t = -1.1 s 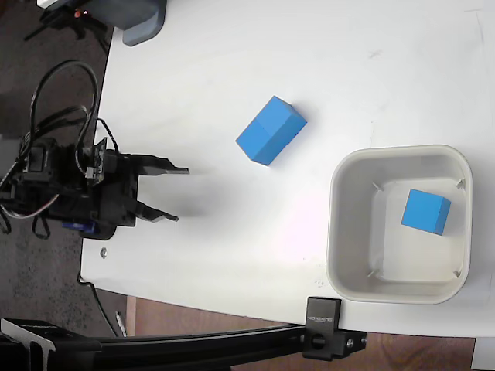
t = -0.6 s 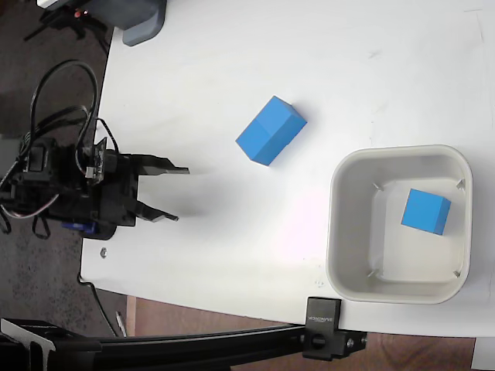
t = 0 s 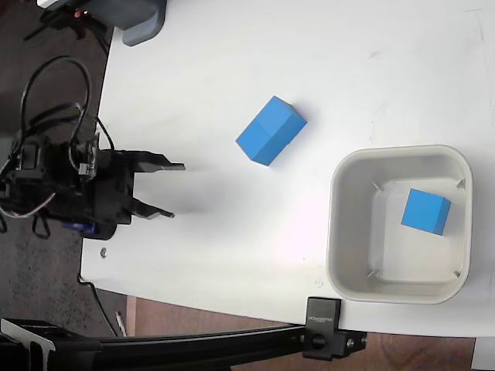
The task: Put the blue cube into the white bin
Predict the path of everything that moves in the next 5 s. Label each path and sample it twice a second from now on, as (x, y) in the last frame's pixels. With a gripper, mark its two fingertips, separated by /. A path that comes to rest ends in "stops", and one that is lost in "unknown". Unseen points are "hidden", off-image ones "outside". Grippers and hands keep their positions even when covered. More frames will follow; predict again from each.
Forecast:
blue cube: (261, 141) (261, 141) (261, 141) (261, 141) (261, 141) (261, 141) (261, 141) (261, 141) (260, 141) (254, 152) (295, 183)
black robot gripper: (184, 167)/(173, 216) (194, 129)/(198, 171) (208, 106)/(223, 143) (227, 105)/(247, 140) (239, 108)/(261, 143) (246, 114)/(267, 149) (250, 117)/(270, 152) (253, 118)/(273, 153) (252, 125)/(272, 156) (244, 137)/(265, 165) (283, 157)/(293, 198)

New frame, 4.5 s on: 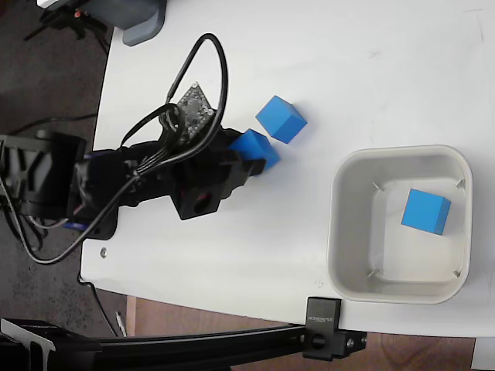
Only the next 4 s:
blue cube: (254, 152) (295, 183) (337, 215) (379, 246) (388, 223) stops
blue cube: (426, 212) (432, 213) (437, 214) (442, 215) stops
black robot gripper: (244, 137)/(265, 165) (283, 157)/(293, 198) (322, 178)/(321, 231) (360, 198)/(350, 264) (258, 172)/(246, 232) (187, 158)/(177, 209) (188, 179)/(176, 227) stops

